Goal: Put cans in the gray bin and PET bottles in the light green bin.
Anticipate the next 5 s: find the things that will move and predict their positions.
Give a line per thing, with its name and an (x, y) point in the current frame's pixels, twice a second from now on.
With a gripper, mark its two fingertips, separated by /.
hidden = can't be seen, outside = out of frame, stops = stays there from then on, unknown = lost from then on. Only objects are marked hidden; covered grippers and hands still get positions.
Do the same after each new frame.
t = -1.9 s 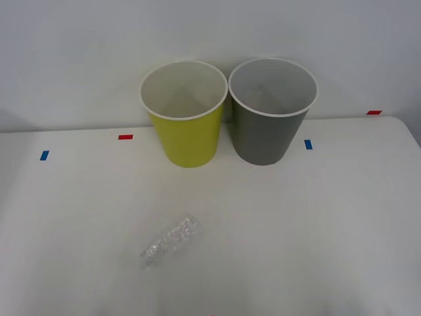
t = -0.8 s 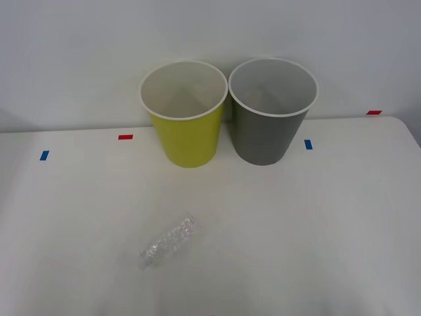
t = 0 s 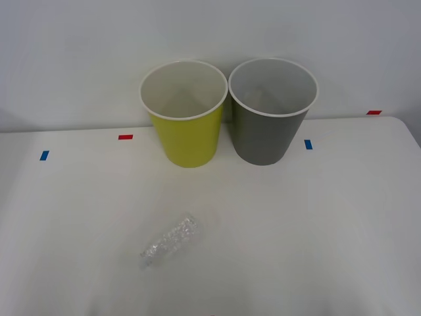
robot's left gripper: outside (82, 310)/(32, 296) (112, 287)/(67, 267) (122, 269)/(79, 247) (128, 250)/(86, 226) (119, 243)/(78, 219) (116, 232)/(72, 214) (122, 233)/(84, 209) (137, 246)/(105, 214) (160, 248)/(130, 212) (180, 248)/(150, 212)

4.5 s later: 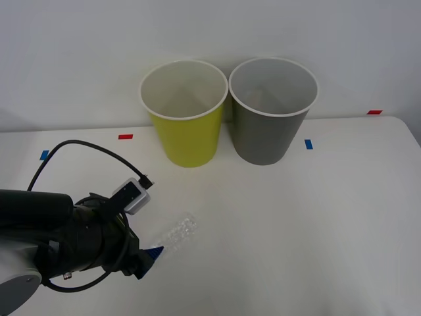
robot's left gripper: (159, 248)/(129, 212) (178, 248)/(149, 212) (187, 249)/(158, 213) (194, 248)/(165, 213) (197, 249)/(169, 216) (199, 250)/(171, 218) (198, 251)/(170, 220) (195, 250)/(170, 219) (197, 248)/(174, 220) (188, 236)/(184, 231) (188, 225)/(186, 223)

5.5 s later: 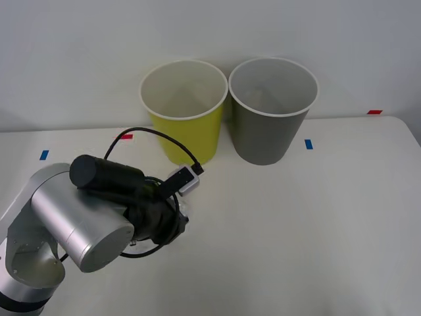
clear plastic PET bottle: (161, 224) (147, 194) (115, 163) (87, 107) (94, 66) (117, 33) (145, 23) (163, 24) (170, 30) (177, 36) (183, 59)
robot's left gripper: (182, 213)/(180, 211) (163, 181)/(161, 178) (134, 146)/(132, 144) (105, 84)/(102, 82) (108, 50)/(105, 48) (133, 4)/(130, 3) outside outside (178, 6)/(175, 5) (184, 11)/(181, 10) (189, 15)/(182, 13)

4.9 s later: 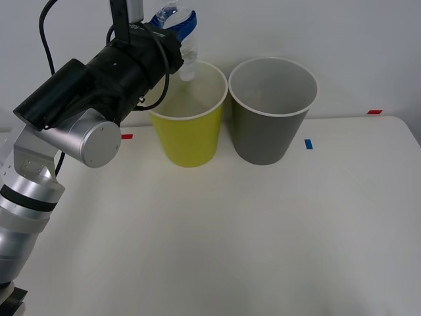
clear plastic PET bottle: (182, 38) (187, 117) (187, 130) stops
robot's left gripper: (187, 13)/(184, 12) (201, 19)/(167, 10) (204, 21)/(160, 10) (194, 24)/(149, 11) (121, 25)/(71, 9) (74, 69)/(23, 58) (55, 129)/(5, 123) (48, 144)/outside (38, 175)/outside (40, 230)/outside (32, 276)/outside

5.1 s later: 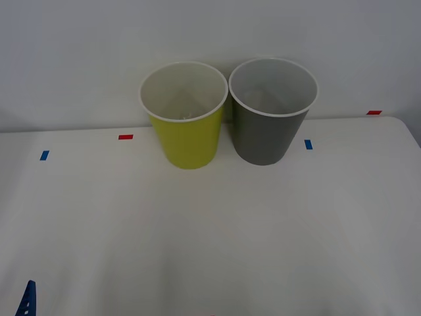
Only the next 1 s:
robot's left gripper: (28, 286)/outside outside outside

